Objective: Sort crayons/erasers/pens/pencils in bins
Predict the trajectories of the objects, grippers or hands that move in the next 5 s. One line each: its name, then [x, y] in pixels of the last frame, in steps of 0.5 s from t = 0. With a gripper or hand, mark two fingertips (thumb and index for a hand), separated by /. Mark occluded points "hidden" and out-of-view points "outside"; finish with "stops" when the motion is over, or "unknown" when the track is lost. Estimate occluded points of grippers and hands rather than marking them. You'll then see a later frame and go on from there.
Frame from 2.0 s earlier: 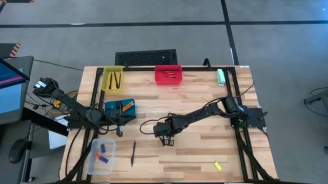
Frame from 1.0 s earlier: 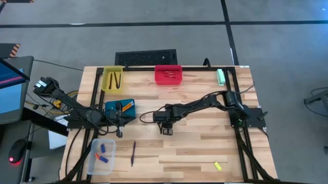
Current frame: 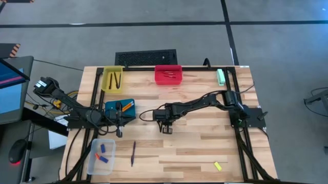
robot's left gripper: [136, 118]/[136, 118] [136, 118]/[136, 118] [136, 118]/[136, 118] [136, 118]/[136, 118] [136, 118]/[136, 118] [136, 117]/[136, 117] [136, 118]/[136, 118] [136, 117]/[136, 117] [136, 117]/[136, 117] [137, 120]/[137, 120] [140, 130]/[140, 130]
robot's right gripper: [167, 123]/[167, 121] [167, 123]/[167, 122] [165, 122]/[165, 122] [165, 120]/[165, 119] [170, 97]/[170, 96] [171, 72]/[172, 71] [171, 74]/[171, 73] [170, 74]/[172, 71] [158, 74]/[158, 73] [166, 98]/[166, 97] [175, 117]/[175, 117]

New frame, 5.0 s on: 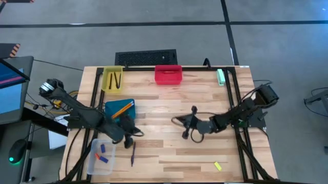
purple pen: [133, 154] [133, 154] [133, 154] [133, 154] [128, 151] [134, 140] hidden [109, 73] [110, 74] [112, 76] [112, 77]
robot's left gripper: [140, 130]/[140, 130] [137, 145]/[140, 147] [130, 142]/[135, 145] [132, 144]/[137, 147] [133, 145]/[134, 145] [140, 140]/[141, 141] [135, 103]/[136, 103] [120, 71]/[120, 71] [113, 67]/[114, 67] [116, 69]/[117, 69] [116, 72]/[117, 72]
robot's right gripper: [175, 117]/[175, 117] [173, 127]/[173, 127] [174, 129]/[174, 129] stops

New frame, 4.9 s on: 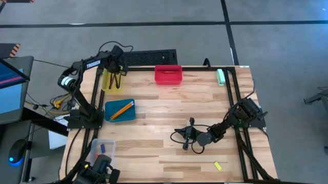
robot's left gripper: [116, 72]/[117, 72] [114, 71]/[117, 72] [116, 71]/[117, 72] [131, 88]/[131, 89] [138, 105]/[138, 105] [138, 109]/[138, 109] [138, 110]/[138, 111] [138, 109]/[138, 109] stops
robot's right gripper: [174, 130]/[174, 130] [174, 130]/[174, 130] [175, 130]/[175, 130] [175, 130]/[175, 130] [176, 134]/[176, 134] [194, 141]/[194, 141] [210, 163]/[212, 160] [218, 168]/[225, 162] [218, 169]/[222, 165] [217, 168]/[219, 165] [205, 159]/[206, 156]

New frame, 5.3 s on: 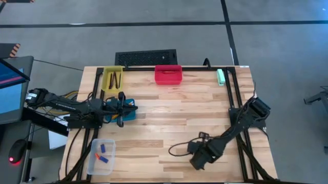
yellow eraser: hidden hidden hidden hidden [157, 116] [153, 113] [150, 110] [133, 98] [122, 116] hidden hidden
robot's left gripper: [138, 108]/[138, 108] [139, 112]/[139, 114] [141, 112]/[141, 113] [153, 116]/[154, 118] [156, 116]/[157, 118] [155, 116]/[156, 117] [153, 113]/[153, 114] [135, 91]/[135, 91] [126, 113]/[126, 113] [104, 141]/[104, 141] [99, 154]/[99, 155]
robot's right gripper: [196, 150]/[197, 147] [179, 130]/[179, 128] [157, 115]/[158, 112] [156, 116]/[157, 113] [157, 117]/[157, 114] [156, 117]/[156, 114] [156, 121]/[156, 114] [165, 122]/[166, 116] [173, 127]/[173, 126] [174, 131]/[174, 131] [174, 130]/[174, 130]

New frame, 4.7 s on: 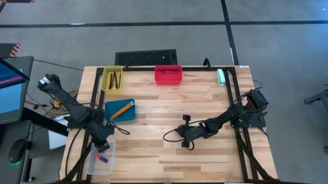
robot's left gripper: [103, 149]/[103, 149] [100, 156]/[100, 156] [101, 158]/[102, 159] [94, 159]/[96, 163] [115, 150]/[115, 150] [142, 120]/[142, 120] [142, 104]/[142, 104] [133, 99]/[133, 99] [125, 98]/[125, 98] stops
robot's right gripper: [174, 130]/[174, 130] [174, 130]/[174, 130] [174, 130]/[174, 130] [174, 130]/[174, 130] [171, 134]/[171, 134] [173, 125]/[173, 124] [188, 101]/[188, 101] [199, 96]/[199, 96] [204, 95]/[204, 95] stops

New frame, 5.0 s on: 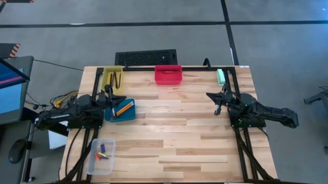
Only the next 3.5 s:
hand on the left: outside outside outside outside [20, 162]/[9, 148] [22, 157]/[15, 145] stops

